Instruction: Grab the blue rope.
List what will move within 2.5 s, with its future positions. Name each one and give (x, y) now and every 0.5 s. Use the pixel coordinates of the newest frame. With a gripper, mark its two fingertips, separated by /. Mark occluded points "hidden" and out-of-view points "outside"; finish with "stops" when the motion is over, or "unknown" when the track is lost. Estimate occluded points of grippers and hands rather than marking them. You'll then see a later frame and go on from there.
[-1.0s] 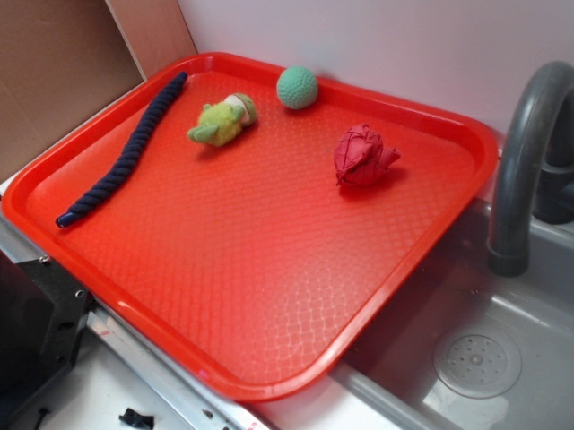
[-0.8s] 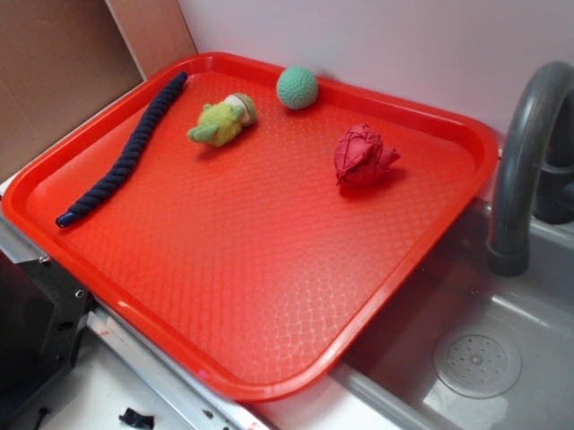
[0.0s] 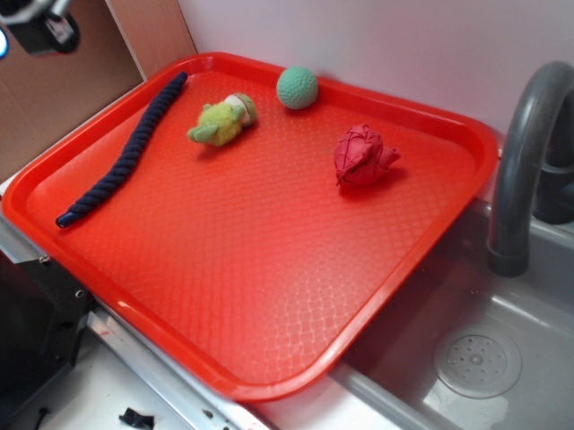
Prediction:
blue rope: (131, 154) (131, 154) (131, 154) (130, 154) (125, 154) (114, 139)
robot's right gripper: (1, 48)/(60, 42) (49, 110)/(105, 102) (91, 161)/(142, 156) (111, 177)/(159, 175) (123, 176)/(148, 175) (117, 125)/(139, 127)

